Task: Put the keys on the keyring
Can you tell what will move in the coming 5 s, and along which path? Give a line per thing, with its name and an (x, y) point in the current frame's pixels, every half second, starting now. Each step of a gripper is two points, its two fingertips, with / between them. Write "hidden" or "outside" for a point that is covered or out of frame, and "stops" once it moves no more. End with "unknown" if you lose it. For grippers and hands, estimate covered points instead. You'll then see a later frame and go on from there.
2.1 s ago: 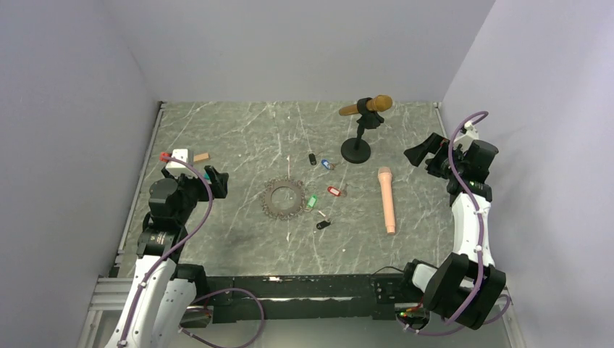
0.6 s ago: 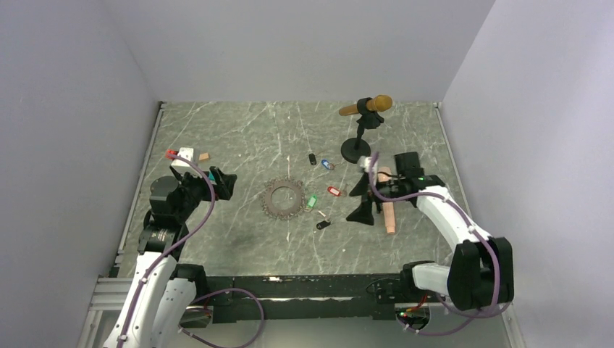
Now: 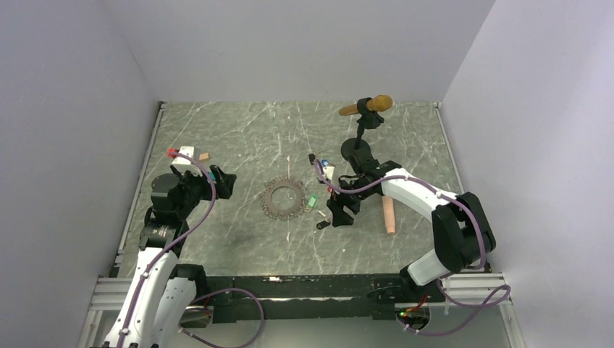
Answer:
key with black tag: (323, 223) (323, 223) (323, 223) (323, 223) (323, 223) (321, 217) (317, 204) (320, 220) (323, 229) stops
robot's left gripper: (208, 173)/(234, 175) (210, 174)/(235, 176) (210, 174)/(235, 175) (211, 174)/(235, 176) (211, 174)/(235, 176) (214, 172)/(238, 175) (261, 177)/(273, 199) (298, 212)/(299, 228) (312, 223)/(312, 232) (316, 221)/(317, 228) (320, 225)/(320, 231)
robot's right gripper: (333, 225)/(336, 209) (332, 226)/(336, 217) (330, 225)/(333, 219) (330, 224)/(332, 220) (331, 221)/(331, 221) (328, 219)/(328, 219) (315, 196)/(315, 196) (320, 215)/(320, 215) (323, 225)/(323, 225) stops

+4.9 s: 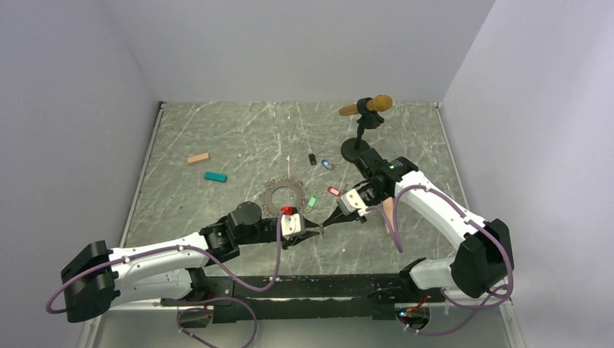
key with black tag: (322, 231) (321, 230) (319, 227) (317, 225) (312, 224) (316, 219) (317, 219) (318, 219) (318, 218) (320, 213) (324, 215)
robot's left gripper: (319, 226)/(319, 232) (322, 225)/(322, 226) (322, 224)/(322, 224) (316, 219)/(316, 219) (310, 219)/(310, 219) (314, 214)/(314, 214) (315, 214)/(315, 214) (316, 214)/(316, 214) (316, 214)/(316, 214) (292, 201)/(305, 220) (304, 207)/(314, 224)
robot's right gripper: (323, 226)/(323, 226) (323, 225)/(323, 225) (323, 224)/(323, 224) (323, 223)/(321, 220) (324, 220)/(321, 213) (321, 217)/(318, 212) (320, 217)/(318, 213) (320, 216)/(318, 214) (319, 215)/(319, 215) (322, 208)/(322, 208) (326, 211)/(326, 211)

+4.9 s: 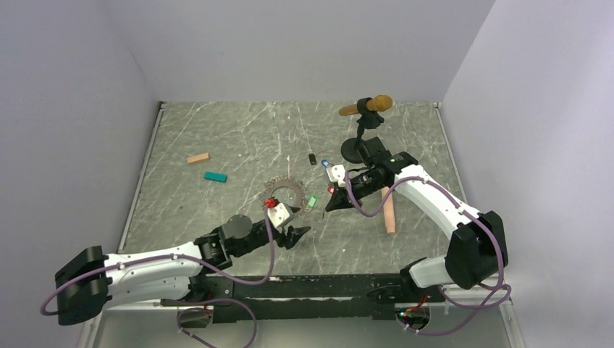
robot's left gripper: (300, 209)/(310, 226) (311, 210)/(318, 223) (320, 211)/(324, 219) (323, 215)/(323, 216) (322, 215)/(322, 215) (312, 215)/(312, 215) (319, 213)/(319, 213) (319, 213)/(319, 213) (305, 201)/(314, 217) (311, 205)/(318, 220) (318, 207)/(323, 217)

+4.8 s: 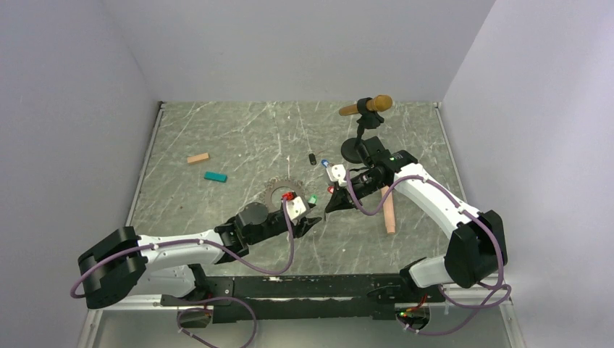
key with black tag: (324, 216) (324, 217) (325, 218) (324, 218) (324, 217) (324, 216) (325, 216) (325, 216) (324, 216) (328, 214) (355, 210)
robot's left gripper: (316, 206)/(321, 217) (321, 210)/(323, 215) (323, 213)/(323, 213) (320, 214)/(320, 214) (321, 211)/(321, 211) (322, 211)/(322, 211) (322, 212)/(322, 212) (323, 213)/(323, 213) (310, 203)/(318, 216) (309, 207)/(315, 218) (299, 206)/(306, 217)
robot's right gripper: (326, 211)/(326, 211) (325, 212)/(325, 212) (325, 213)/(325, 213) (326, 217)/(323, 210) (324, 214)/(323, 211) (325, 214)/(323, 211) (325, 212)/(324, 210) (324, 211)/(324, 211) (326, 211)/(326, 211) (329, 210)/(329, 210) (359, 199)/(359, 199)

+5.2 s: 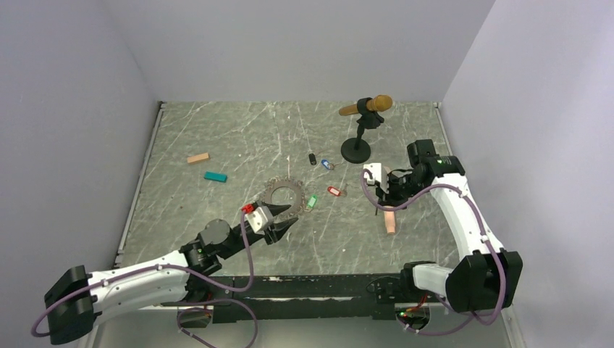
key with black tag: (377, 209) (364, 221) (357, 221) stops
robot's left gripper: (291, 206)/(298, 217) (283, 209)/(290, 219) (281, 211)/(288, 222) (281, 212)/(287, 222) stops
robot's right gripper: (378, 205)/(378, 205) (365, 216)/(365, 216) (351, 215)/(351, 215) (349, 215)/(349, 215) (346, 215)/(347, 210) (347, 205)/(348, 199) (355, 221)/(354, 209) (355, 217)/(355, 212) (351, 219)/(351, 215) stops

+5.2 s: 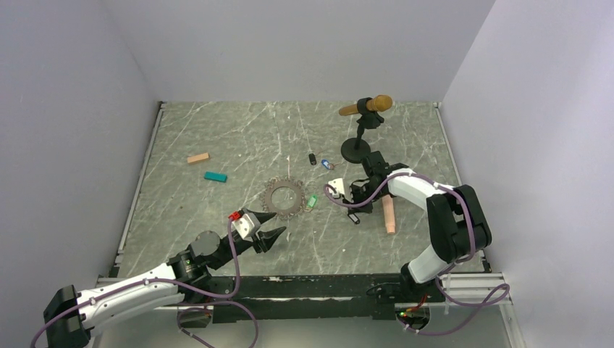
robot's left gripper: (276, 213)/(285, 226) (276, 213)/(285, 226) (276, 213)/(285, 226) (275, 212)/(286, 226) (264, 200)/(285, 216) (272, 204)/(293, 212) (288, 199)/(302, 203) (283, 207)/(290, 208) (278, 211)/(285, 213) (275, 205)/(281, 205) (278, 210)/(284, 209)
robot's right gripper: (349, 213)/(349, 213) (347, 212)/(347, 212) (347, 215)/(347, 211) (344, 212)/(344, 205) (335, 207)/(333, 195) (341, 206)/(341, 195) stops

